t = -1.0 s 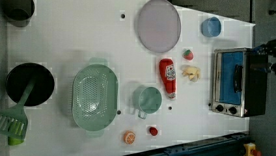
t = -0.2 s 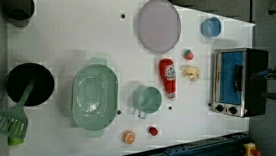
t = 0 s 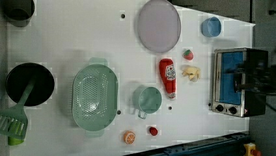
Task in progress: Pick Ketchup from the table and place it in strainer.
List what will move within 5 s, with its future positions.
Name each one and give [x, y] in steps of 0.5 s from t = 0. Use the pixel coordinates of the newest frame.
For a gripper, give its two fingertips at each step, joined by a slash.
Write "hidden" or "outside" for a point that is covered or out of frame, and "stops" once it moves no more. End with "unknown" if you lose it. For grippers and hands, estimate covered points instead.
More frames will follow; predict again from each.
red plush ketchup bottle: [168, 77] [168, 77] [168, 77] [168, 77] [168, 75] [179, 73] [199, 65] [169, 80] [131, 97] [103, 96] [95, 96]
black two-finger gripper: [225, 72]/[236, 87] [186, 79]/[203, 79] [178, 76]/[195, 76] [166, 81]/[182, 81] [162, 82]/[175, 81] [173, 81]/[186, 80] [191, 74]/[207, 75] [160, 88]/[176, 89] [122, 105]/[138, 106] [100, 104]/[117, 105] [115, 98]/[135, 99]

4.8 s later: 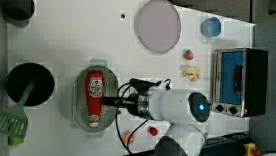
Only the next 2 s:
black two-finger gripper: [100, 101]/[119, 102] [139, 93]/[158, 96] [179, 88]/[197, 90] [219, 82]/[236, 85] [258, 77]/[275, 79]

